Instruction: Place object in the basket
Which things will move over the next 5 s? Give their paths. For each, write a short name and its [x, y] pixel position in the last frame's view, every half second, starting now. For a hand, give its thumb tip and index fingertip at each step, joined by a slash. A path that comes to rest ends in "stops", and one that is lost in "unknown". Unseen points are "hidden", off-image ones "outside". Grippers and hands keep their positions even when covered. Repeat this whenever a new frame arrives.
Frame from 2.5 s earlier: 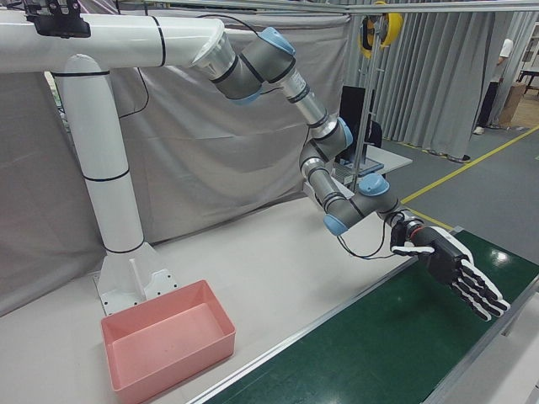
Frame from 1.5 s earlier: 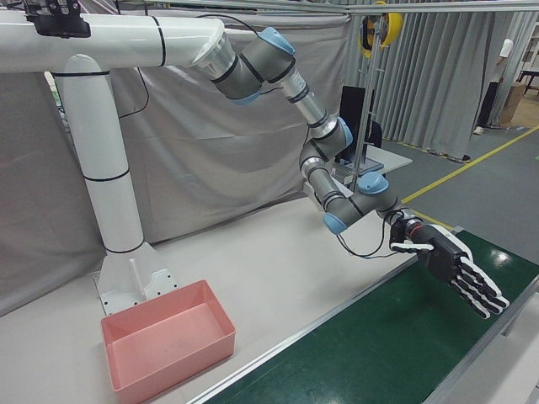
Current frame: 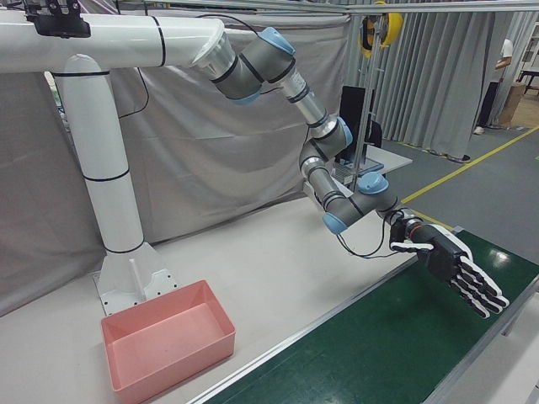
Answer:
five-fingered robot hand: [391, 245]/[501, 295] [390, 245]/[501, 295] [390, 245]/[500, 295] [390, 245]/[500, 295] [390, 246]/[500, 296] [389, 247]/[499, 297] [389, 249]/[497, 299] [388, 253]/[494, 303] stops

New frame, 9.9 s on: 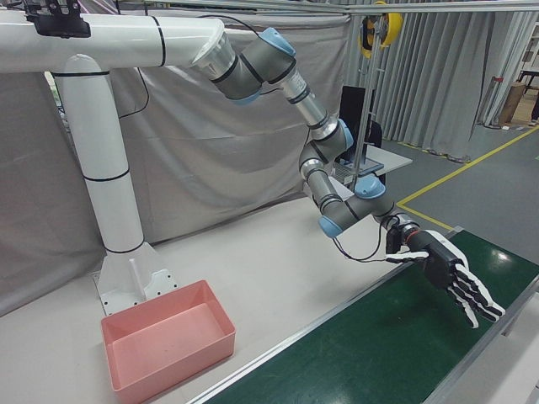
orange drink bottle with yellow cap: hidden hidden hidden hidden hidden hidden [205, 402] [216, 400] [229, 398] [240, 395] [252, 392]
five-fingered robot hand: [386, 256]/[492, 305] [377, 265]/[484, 314] stops

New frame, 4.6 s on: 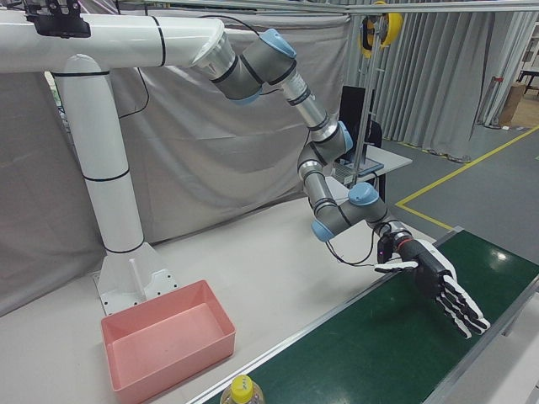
orange drink bottle with yellow cap: [242, 395] [253, 392] [264, 389] [274, 385] [284, 382] [294, 379] [303, 376] [312, 372] [319, 368] [327, 363] [334, 358]
five-fingered robot hand: [375, 267]/[483, 317] [375, 267]/[482, 317] [372, 268]/[479, 319] [362, 273]/[469, 327] [353, 278]/[459, 334] [341, 285]/[447, 345] [325, 294]/[430, 361] [310, 305]/[413, 379] [302, 322]/[401, 399] stops

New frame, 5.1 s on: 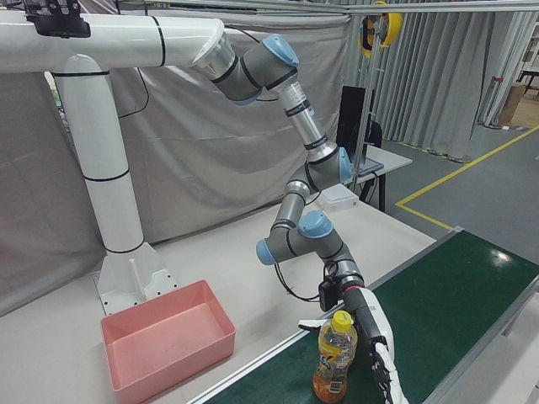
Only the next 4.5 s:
orange drink bottle with yellow cap: [335, 358] [342, 355] [337, 347] [320, 332] [304, 317] [250, 306] [207, 300] [205, 301] [202, 302] [200, 303]
five-fingered robot hand: [298, 323]/[397, 400] [298, 326]/[367, 380] [294, 325]/[341, 361] [286, 322]/[319, 344] [278, 318]/[296, 326] [227, 308]/[239, 316] [185, 296]/[191, 311] [177, 284]/[180, 314] [170, 271]/[169, 318] [165, 263]/[163, 320]

